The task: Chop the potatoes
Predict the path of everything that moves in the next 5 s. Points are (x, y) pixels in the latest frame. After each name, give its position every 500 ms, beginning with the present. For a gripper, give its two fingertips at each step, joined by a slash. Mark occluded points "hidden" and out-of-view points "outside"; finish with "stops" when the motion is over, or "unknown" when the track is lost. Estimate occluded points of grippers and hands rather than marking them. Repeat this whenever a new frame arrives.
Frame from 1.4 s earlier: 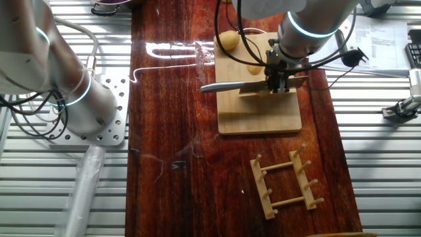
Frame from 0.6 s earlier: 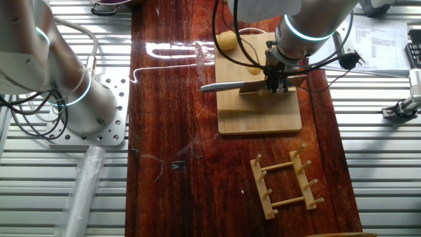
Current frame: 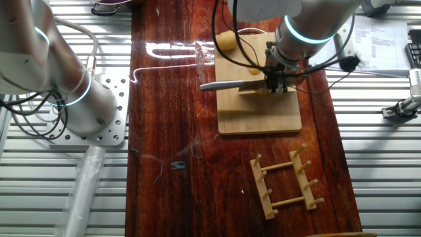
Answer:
steel cleaver: (258, 85) (258, 84) (257, 82) (257, 81) (258, 80) (260, 77) (261, 68) (261, 61) (259, 59) (257, 57) (252, 57)
small potato wedge: hidden hidden hidden (258, 89) (257, 90) (254, 95) (249, 101) stops
gripper: (267, 86)/(267, 87) (267, 84)/(267, 85) (267, 82)/(267, 83) (266, 82)/(266, 82) (266, 81)/(267, 81) (270, 78)/(270, 79) (271, 72)/(271, 72) (270, 63)/(270, 64) (269, 63)/(269, 63) (264, 58)/(264, 59) (260, 60)/(260, 60)

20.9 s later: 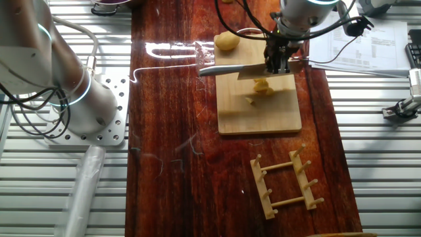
steel cleaver: (257, 70) (257, 69) (257, 67) (256, 62) (256, 57) (255, 51) (255, 51) (252, 55) (252, 57) (251, 59) (251, 63)
gripper: (267, 72)/(267, 72) (267, 71)/(267, 71) (267, 70)/(267, 70) (265, 61)/(265, 62) (265, 60)/(265, 61) (264, 55)/(264, 55) (263, 55)/(263, 55) (262, 57)/(262, 57) (260, 61)/(260, 61) (260, 61)/(260, 62) (260, 59)/(260, 66)

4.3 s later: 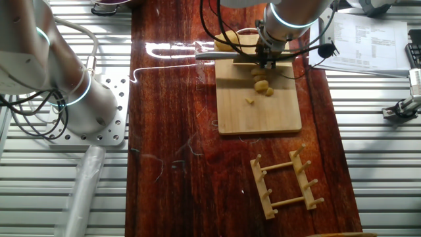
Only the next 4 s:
steel cleaver: (251, 58) (251, 61) (250, 65) (250, 67) (248, 68) stops
gripper: (260, 61)/(260, 61) (260, 59)/(260, 65) (260, 61)/(261, 67) (261, 63)/(261, 69) (260, 63)/(261, 69) (261, 63)/(261, 69) (261, 64)/(262, 70) (261, 65)/(262, 71) (261, 71)/(261, 71)

